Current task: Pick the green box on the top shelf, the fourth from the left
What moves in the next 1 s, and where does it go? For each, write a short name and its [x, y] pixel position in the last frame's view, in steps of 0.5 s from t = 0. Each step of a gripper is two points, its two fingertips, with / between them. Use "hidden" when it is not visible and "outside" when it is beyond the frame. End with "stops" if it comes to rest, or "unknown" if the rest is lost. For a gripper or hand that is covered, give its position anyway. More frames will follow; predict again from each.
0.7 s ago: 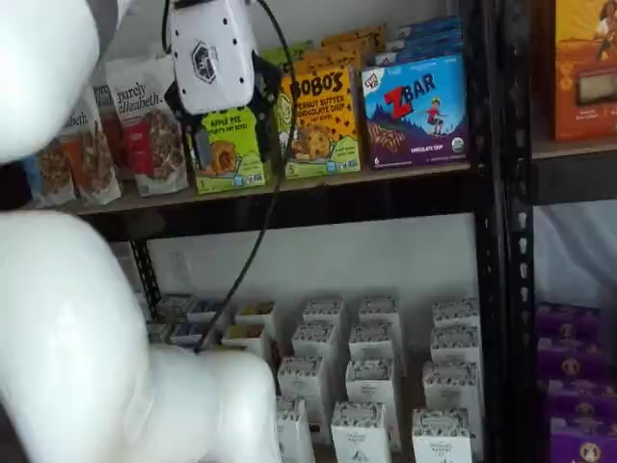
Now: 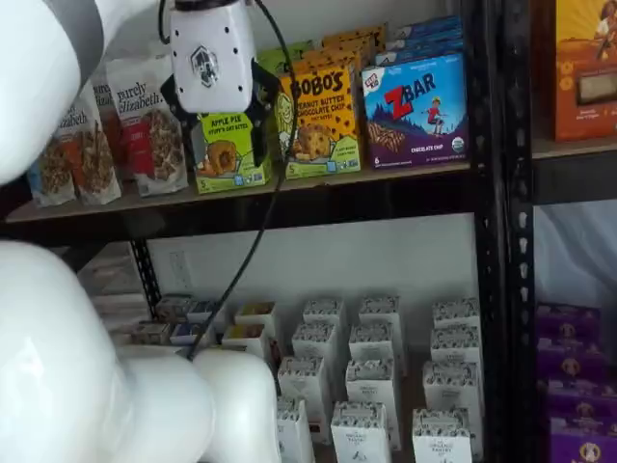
white gripper with black fingers: [194, 168]/[258, 166] [190, 161]/[253, 158] [184, 151]/[242, 148]

